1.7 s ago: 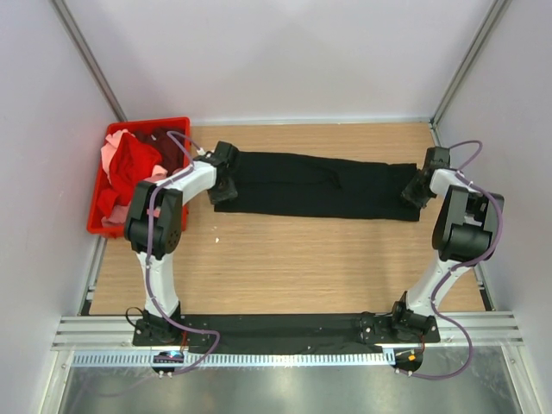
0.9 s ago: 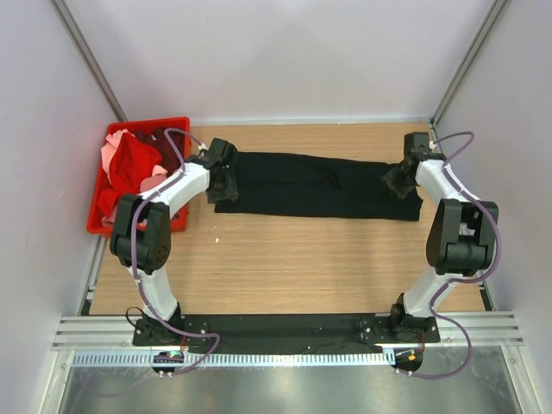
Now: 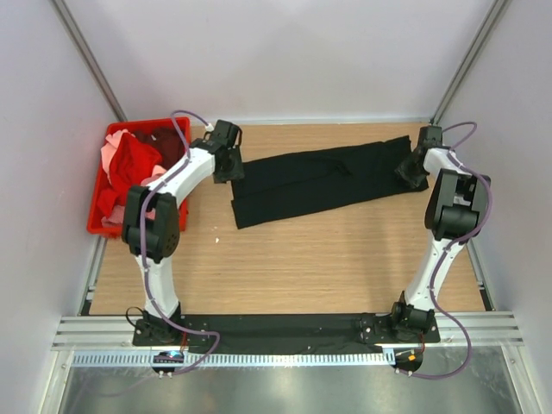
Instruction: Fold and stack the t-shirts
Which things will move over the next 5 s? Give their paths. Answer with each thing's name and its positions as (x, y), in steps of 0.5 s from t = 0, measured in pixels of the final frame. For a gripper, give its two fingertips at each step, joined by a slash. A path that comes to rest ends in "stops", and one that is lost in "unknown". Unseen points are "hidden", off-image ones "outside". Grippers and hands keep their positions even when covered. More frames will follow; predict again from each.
black t-shirt: (326, 179) (319, 178) (313, 182) (308, 190) (308, 190) (308, 190) (305, 189) (303, 189) (303, 189) (298, 201) (298, 207)
robot's left gripper: (227, 182)/(240, 179) (232, 192)/(242, 191) (227, 206)/(236, 203) (229, 215)/(241, 213) (232, 207)/(242, 206) (229, 209)/(239, 207) (232, 219)/(244, 215) (222, 202)/(237, 200) (220, 210)/(232, 211) (226, 235)/(226, 235) (229, 262)/(230, 262)
robot's right gripper: (396, 180)/(403, 185) (383, 162)/(393, 170) (390, 160)/(403, 170) (386, 188)/(399, 199) (399, 188)/(405, 197) (404, 163)/(405, 165) (395, 140)/(397, 144) (391, 154)/(398, 165) (339, 199)/(346, 205) (363, 198)/(371, 204) (360, 169)/(367, 176)

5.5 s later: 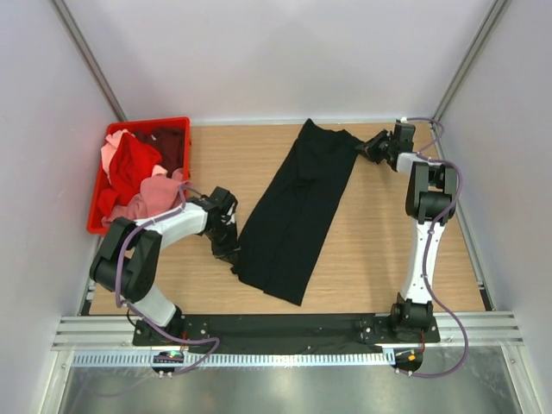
black t-shirt: (299, 212) (304, 207) (305, 207) (305, 207) (305, 207) (305, 207) (306, 207) (307, 208) (309, 210) stops
robot's left gripper: (239, 264)/(239, 264) (252, 266)/(253, 265) (245, 265)/(256, 260) (242, 266)/(249, 264) (242, 268)/(251, 266) (248, 271)/(257, 270) (240, 261)/(252, 259) (244, 271)/(253, 270) (247, 275)/(252, 274) (250, 284)/(260, 282) (257, 284)/(264, 283)
robot's right gripper: (355, 149)/(355, 150) (349, 135)/(349, 136) (356, 169)/(365, 178) (345, 248)/(356, 255) (336, 276)/(346, 282) (333, 277)/(343, 283) (330, 277)/(341, 283) (331, 282)/(338, 286) (337, 286)/(337, 286) (344, 290)/(344, 290) (348, 291)/(348, 291)

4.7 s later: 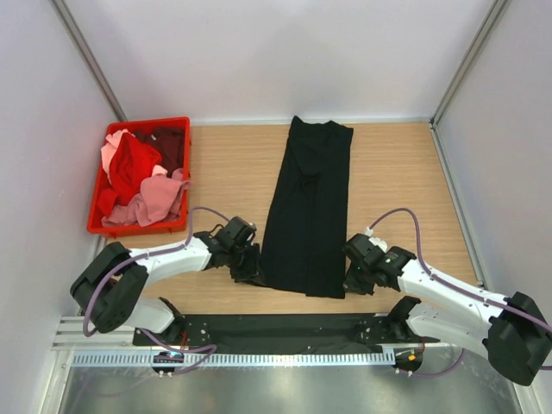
black t-shirt: (311, 211) (311, 212) (312, 212) (313, 215) (313, 214) (313, 203) (313, 190) (313, 186) (313, 182) (313, 178) (314, 173)
robot's left gripper: (257, 283)/(265, 282) (252, 284)/(261, 283) (258, 284)/(262, 284) (262, 290)/(262, 290) (263, 290)/(263, 290) (269, 260)/(269, 260) (274, 208)/(274, 208) (279, 190)/(279, 190) (281, 177)/(281, 177) (282, 170)/(282, 170) (282, 159)/(286, 156)
robot's right gripper: (345, 290)/(345, 290) (348, 291)/(348, 291) (348, 291)/(348, 291) (353, 294)/(353, 294) (353, 290)/(353, 290) (347, 259)/(347, 259) (345, 213)/(345, 213) (347, 195)/(347, 195) (352, 186)/(352, 186) (349, 183)/(349, 183) (351, 176)/(353, 177)

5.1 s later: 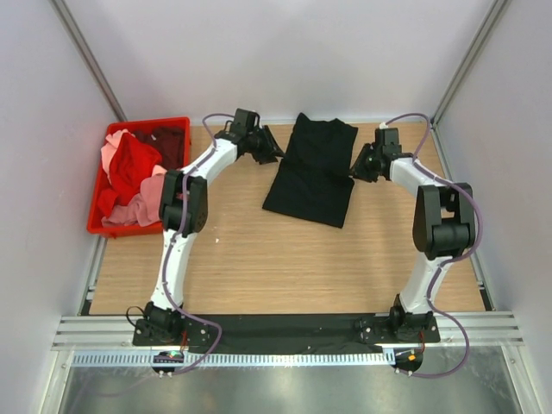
black t-shirt: (314, 173) (314, 173) (314, 173) (310, 178) (305, 193) (302, 206) (300, 205) stops
robot's left gripper: (278, 159)/(284, 155) (253, 173)/(264, 168) (259, 205)/(269, 201) (265, 209)/(265, 209) (256, 256)/(260, 255) (263, 220)/(269, 218) (263, 214)/(269, 212) (260, 203)/(270, 200) (262, 206)/(262, 206) (259, 205)/(260, 204) (240, 212)/(253, 208)
robot's right gripper: (349, 174)/(354, 176) (350, 181)/(363, 188) (341, 218)/(351, 225) (342, 228)/(342, 228) (350, 257)/(353, 259) (349, 227)/(352, 229) (341, 213)/(344, 214) (338, 206)/(345, 209) (333, 208)/(340, 210) (333, 207)/(341, 210) (342, 226)/(354, 233)

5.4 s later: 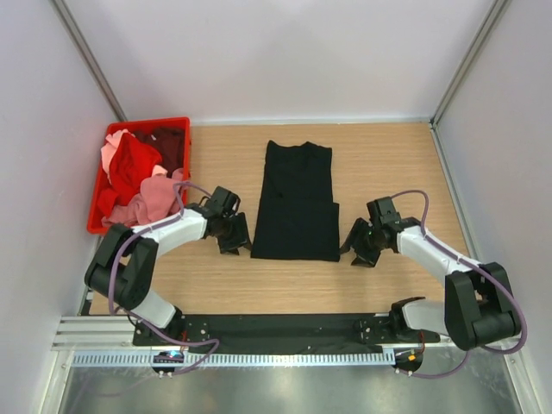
black t-shirt: (297, 204) (297, 204) (296, 206) (295, 209) (294, 200) (292, 188) (292, 181) (292, 175) (287, 167) stops
robot's left gripper: (240, 253)/(252, 249) (249, 249)/(257, 245) (257, 258)/(257, 258) (255, 257)/(255, 257) (255, 231)/(255, 231) (249, 188)/(249, 188) (254, 161)/(254, 161) (258, 142)/(258, 142) (252, 134)/(256, 128) (249, 145)/(255, 140) (268, 147)/(272, 143)
robot's right gripper: (339, 253)/(352, 263) (332, 253)/(342, 262) (342, 261)/(342, 261) (348, 251)/(348, 251) (348, 224)/(348, 224) (338, 183)/(338, 183) (335, 166)/(335, 166) (329, 151)/(329, 151) (322, 144)/(327, 148) (323, 155)/(330, 160) (309, 173)/(313, 175)

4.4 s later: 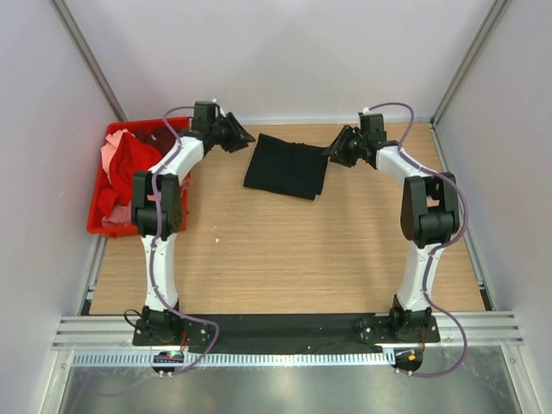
black t-shirt: (287, 167) (287, 167) (287, 166) (286, 166) (286, 166) (286, 166) (285, 167) (286, 167) (286, 167) (287, 169) (286, 202)
robot's left gripper: (249, 145)/(255, 140) (268, 147)/(272, 143) (266, 141)/(270, 136) (261, 137)/(266, 133) (255, 169)/(261, 165) (252, 166)/(260, 163) (256, 179)/(264, 175) (247, 181)/(257, 178) (244, 185)/(254, 182) (252, 187)/(252, 187) (247, 233)/(252, 231)
robot's right gripper: (323, 155)/(330, 160) (309, 173)/(313, 175) (307, 174)/(312, 177) (291, 162)/(292, 162) (277, 179)/(277, 179) (278, 173)/(278, 173) (277, 189)/(277, 189) (299, 185)/(303, 189) (309, 192)/(315, 195) (310, 196)/(310, 196) (322, 228)/(324, 229)

